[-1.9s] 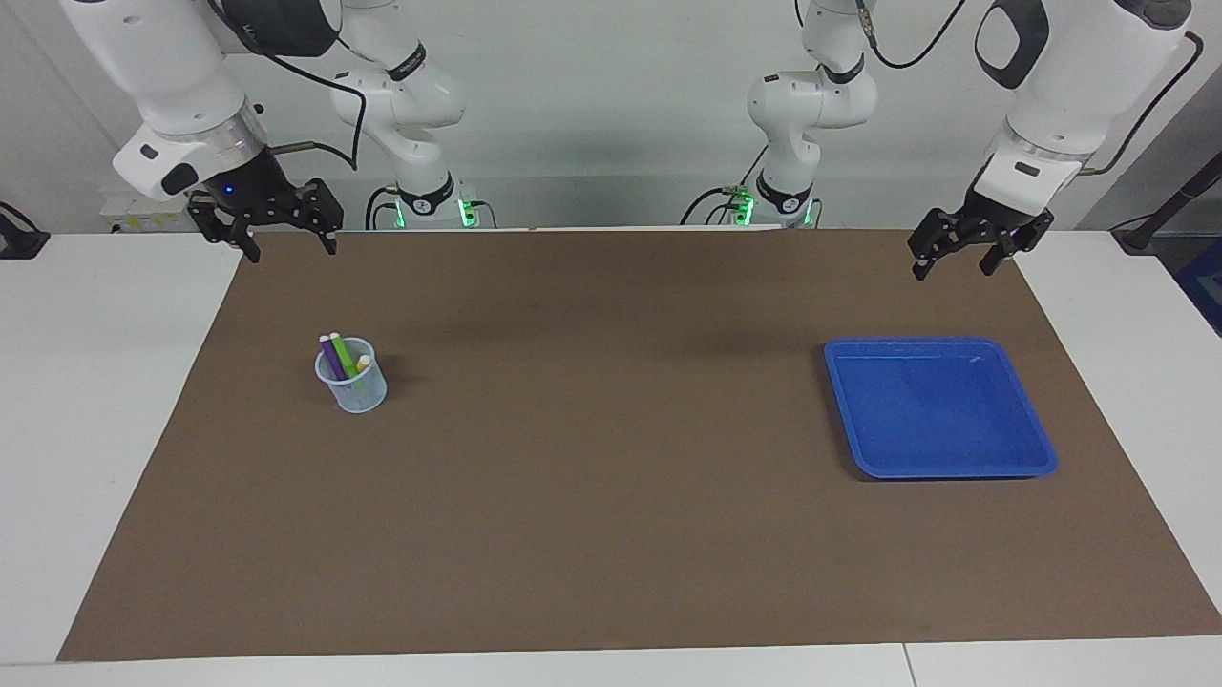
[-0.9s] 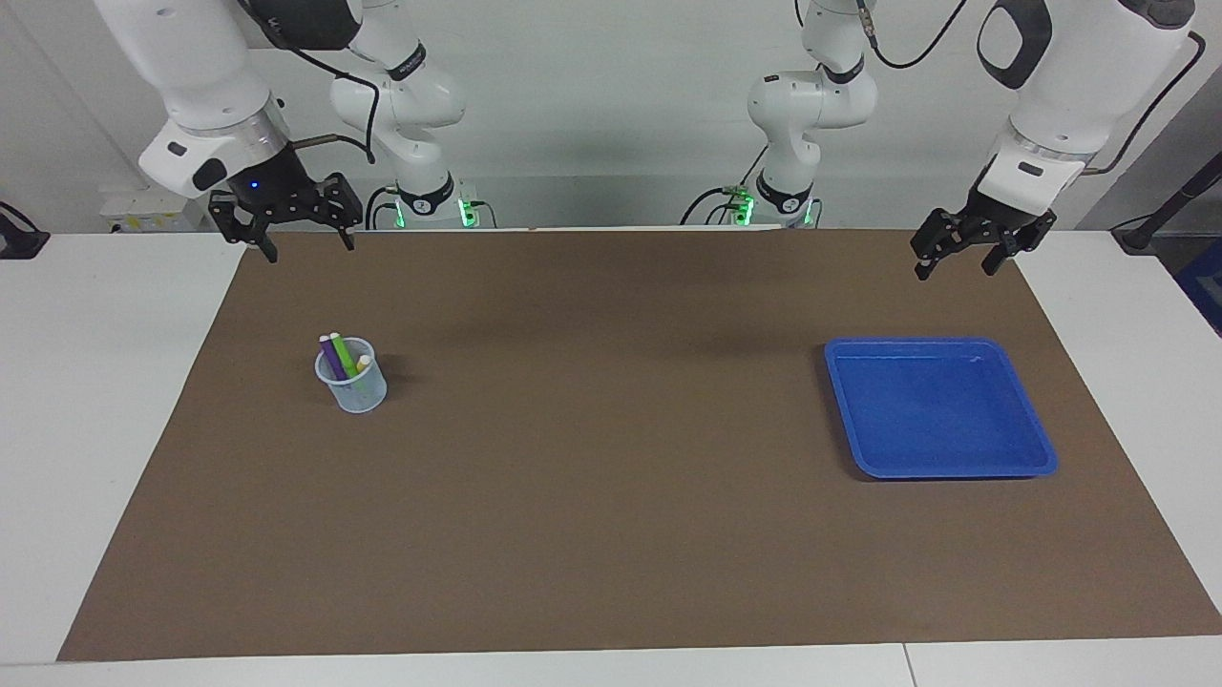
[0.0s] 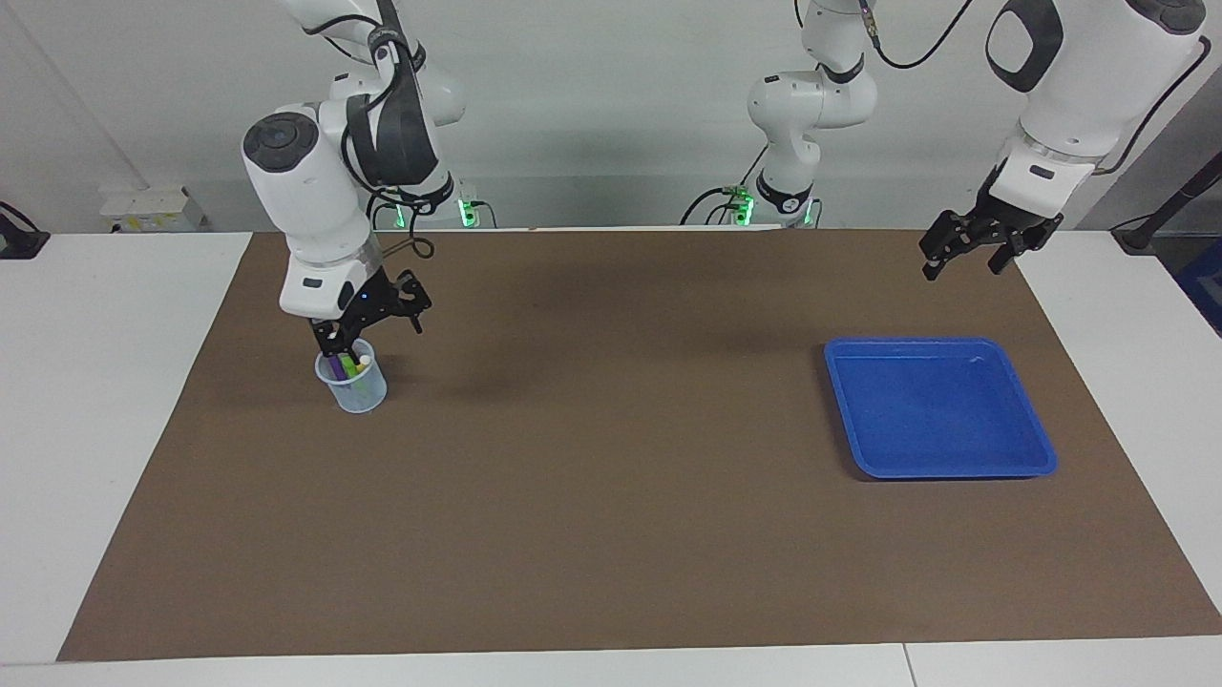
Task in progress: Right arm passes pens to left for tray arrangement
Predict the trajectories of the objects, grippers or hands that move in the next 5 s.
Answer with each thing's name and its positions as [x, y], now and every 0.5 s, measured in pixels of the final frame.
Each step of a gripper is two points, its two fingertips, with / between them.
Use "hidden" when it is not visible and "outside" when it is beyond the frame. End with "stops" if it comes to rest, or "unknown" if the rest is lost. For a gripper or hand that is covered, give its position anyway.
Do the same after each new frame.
yellow pen: [359, 378] [359, 378] [359, 378] [359, 378] [359, 378] [353, 378] [350, 375] [335, 344] [406, 298] [525, 295] [635, 301]
robot's left gripper: [933, 274]/[993, 268] [917, 272]/[976, 265] [871, 281]/[923, 274] [853, 291]/[898, 282] [840, 294]/[883, 283] [824, 291]/[862, 282] [802, 315]/[821, 303] [764, 332]/[764, 317] [755, 332]/[751, 314] [753, 335]/[740, 311] [733, 333]/[706, 303]
robot's right gripper: [359, 360]/[416, 332] [376, 380]/[415, 338] [366, 387]/[394, 347] [360, 386]/[388, 348] [356, 383]/[380, 352] [367, 371]/[374, 362] [367, 369]/[373, 361] [333, 346]/[342, 338] [403, 309]/[414, 303] [514, 306]/[524, 304] [624, 304]/[633, 303]

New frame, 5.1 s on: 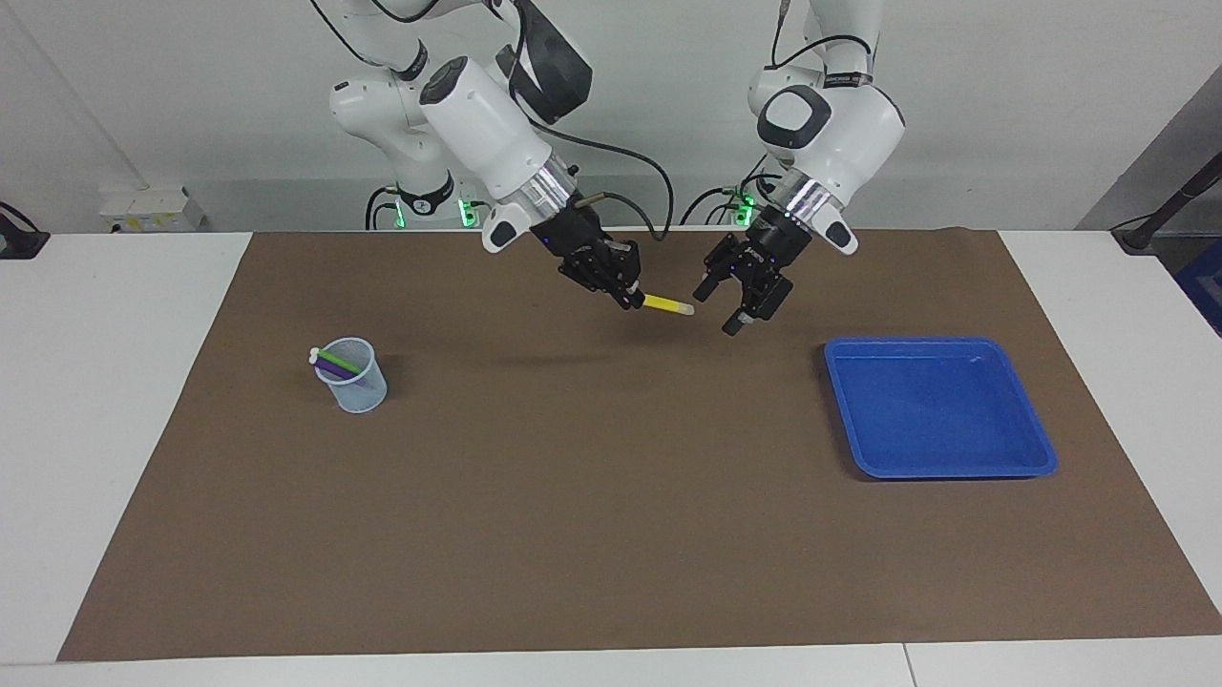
yellow pen: [655, 302] [682, 305] [682, 305] [682, 307] [682, 307] [684, 307] [685, 307] [724, 305] [806, 291] [868, 306] [898, 346]
robot's left gripper: [729, 332]/[700, 301] [714, 327]/[683, 297] [691, 325]/[667, 300] [691, 322]/[668, 299] [690, 317]/[670, 298] [689, 316]/[683, 310] [686, 315]/[680, 310] [722, 312]/[721, 307] [800, 294]/[806, 292] [861, 306]/[870, 306] [889, 342]/[899, 342]
robot's right gripper: [632, 305]/[641, 305] [660, 309]/[668, 309] [658, 310]/[667, 310] [658, 310]/[667, 309] [658, 310]/[667, 310] [660, 309]/[668, 308] [647, 310]/[670, 309] [523, 322]/[578, 305] [411, 344]/[464, 316] [314, 380]/[349, 336] [310, 398]/[331, 353]

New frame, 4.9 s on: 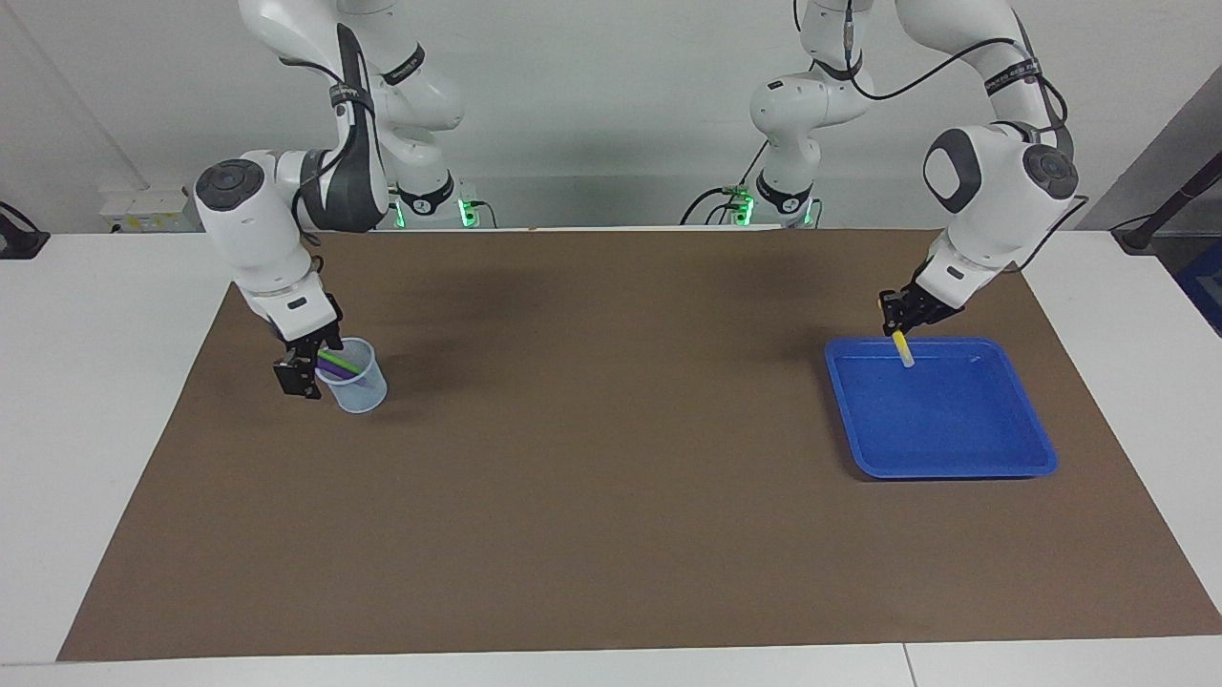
yellow pen: [899, 338] [894, 372] [886, 391] stops
robot's left gripper: [888, 332]/[898, 332] [884, 369]/[894, 369] [876, 390]/[885, 390] [875, 396]/[884, 396] [869, 393]/[892, 393] [879, 383]/[904, 383] [888, 358]/[915, 358] [877, 337]/[908, 331] [873, 318]/[903, 311] stops
robot's right gripper: [316, 396]/[337, 351] [304, 400]/[326, 356] [304, 400]/[325, 360] [310, 396]/[326, 368] [311, 384]/[331, 363] [315, 377]/[325, 366] [315, 375]/[325, 364] [311, 377]/[328, 360] [314, 373]/[323, 364] stops

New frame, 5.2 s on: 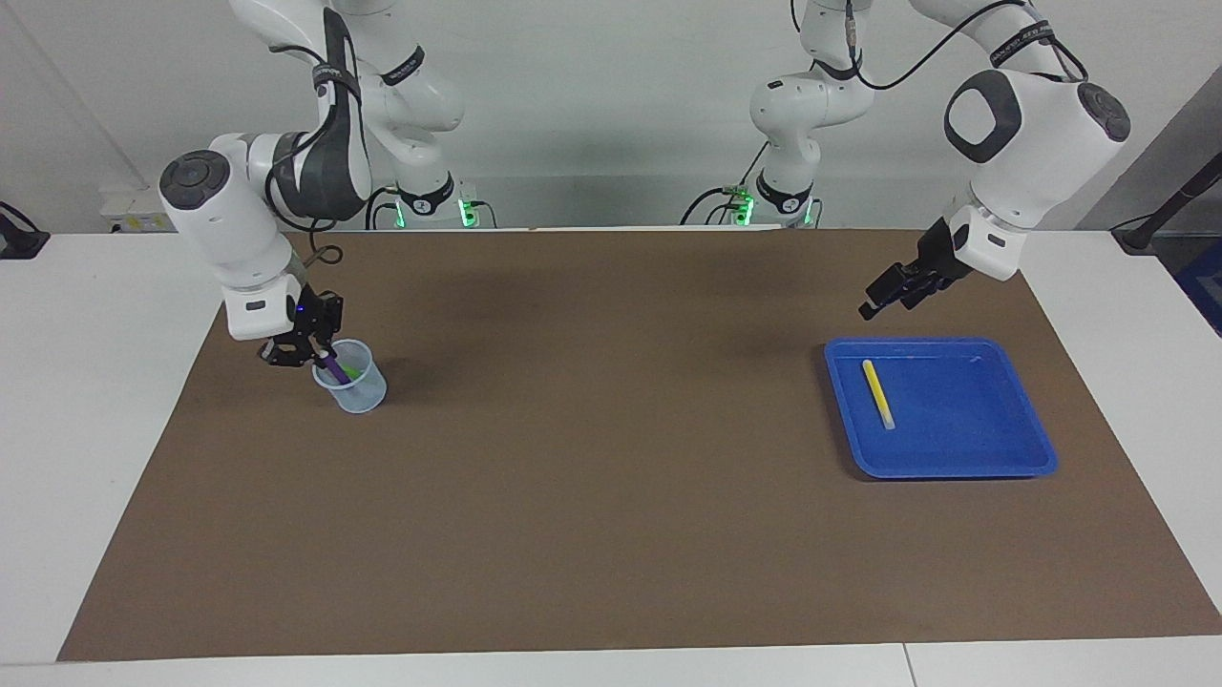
purple pen: [330, 365] [339, 342] [347, 319] [443, 300] [578, 305] [659, 322] stops
robot's left gripper: [867, 315]/[906, 305] [864, 306]/[900, 295] [832, 309]/[850, 291] [806, 330]/[795, 304] [765, 341]/[742, 316] [725, 337]/[697, 312] [698, 326]/[670, 304] [688, 325]/[656, 304] [671, 339]/[645, 321] [666, 339]/[656, 332] [664, 338]/[657, 333]
robot's right gripper: [322, 366]/[330, 358] [344, 365]/[353, 357] [348, 329]/[357, 321] [436, 302]/[447, 296] [566, 300]/[577, 296] [636, 312]/[643, 310] [632, 316]/[638, 315] stops

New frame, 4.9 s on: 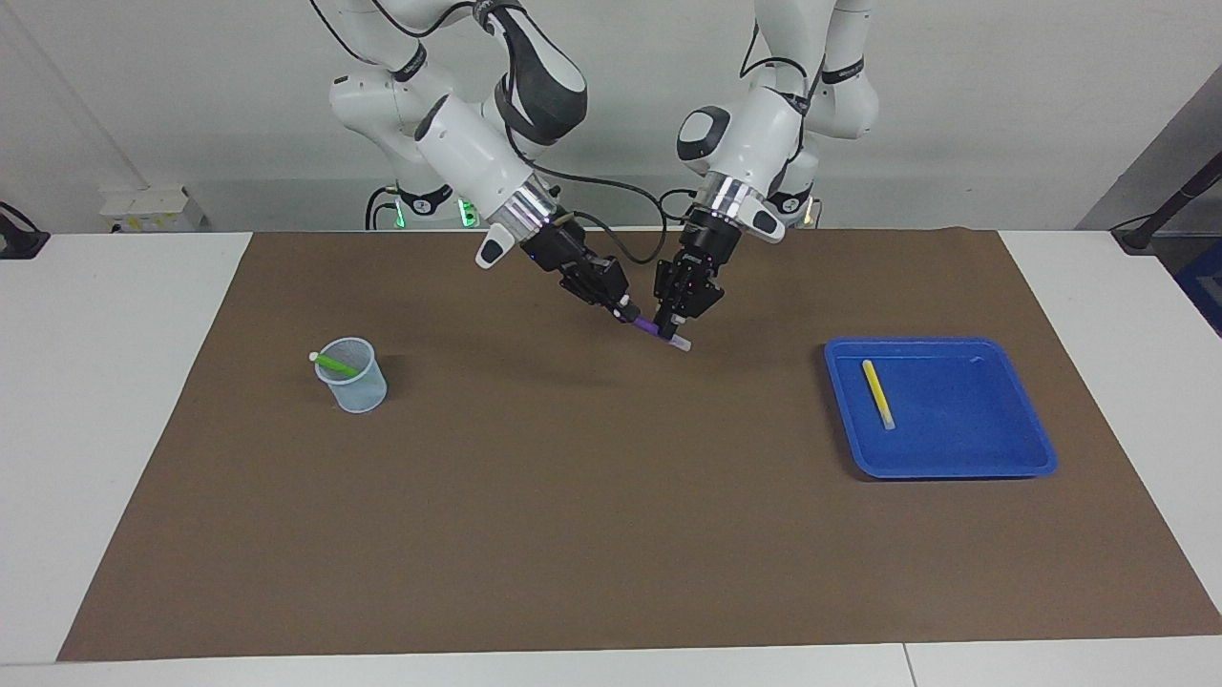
purple pen: [653, 328] [653, 328] [648, 327] [646, 328] [662, 335] [725, 330] [824, 307] [878, 317] [914, 336] [920, 371] [928, 388]
robot's left gripper: [664, 338]/[657, 333] [664, 338]/[657, 333] [660, 336]/[653, 332] [657, 335]/[651, 331] [662, 342]/[658, 337] [730, 340]/[732, 336] [824, 313]/[831, 311] [901, 313]/[911, 313] [918, 339]/[928, 339] [919, 376]/[929, 376] [928, 394]/[938, 394]
robot's right gripper: [629, 319]/[636, 318] [629, 319]/[636, 318] [628, 315]/[643, 312] [576, 320]/[621, 309] [459, 342]/[512, 319] [370, 366]/[419, 331] [337, 372]/[361, 335] [325, 370]/[341, 342] [306, 373]/[322, 349] stops

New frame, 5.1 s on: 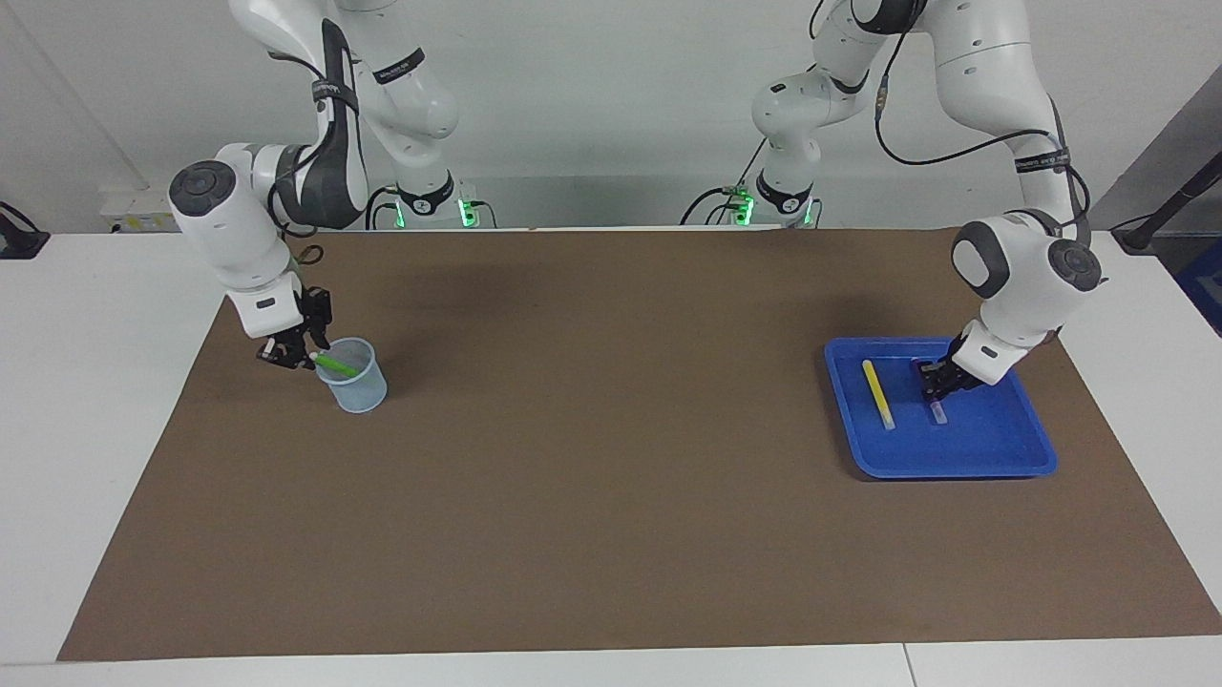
green pen: [342, 368] [340, 366] [341, 363] [363, 337] [421, 302] [542, 288] [651, 296] [682, 299] [691, 298] stops
robot's left gripper: [928, 398]/[938, 397] [930, 405]/[944, 405] [914, 397]/[953, 389] [918, 375]/[951, 363] [882, 370]/[898, 346] [834, 378]/[825, 342] [778, 369]/[759, 331] [742, 324]/[718, 287] [729, 313]/[705, 278] [704, 314]/[683, 283] [692, 313]/[680, 295]
robot's right gripper: [311, 368]/[324, 350] [315, 362]/[322, 353] [315, 359]/[321, 351] [349, 331]/[357, 322] [405, 302]/[413, 294] [540, 283]/[550, 277] [624, 288]/[631, 286] [663, 284]/[669, 282] stops

